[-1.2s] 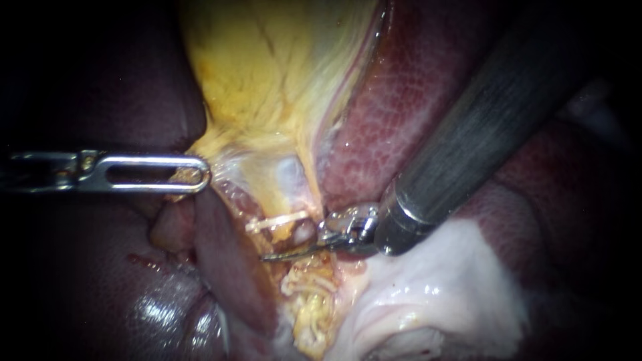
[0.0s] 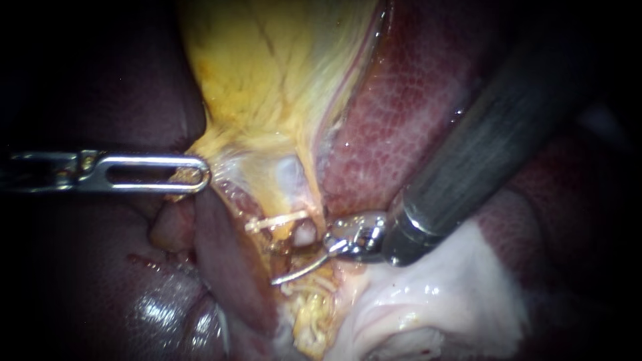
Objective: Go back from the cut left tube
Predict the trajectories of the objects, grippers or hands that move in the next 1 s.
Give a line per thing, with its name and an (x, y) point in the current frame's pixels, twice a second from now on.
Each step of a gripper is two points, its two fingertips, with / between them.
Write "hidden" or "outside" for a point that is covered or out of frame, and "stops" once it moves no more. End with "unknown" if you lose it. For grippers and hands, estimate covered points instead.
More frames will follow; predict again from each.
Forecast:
left gripper: (211, 172)/(209, 178) (211, 173)/(209, 178) (222, 181)/(220, 186)
right gripper: (272, 283)/(275, 256) (352, 252)/(338, 214) (388, 224)/(372, 180)

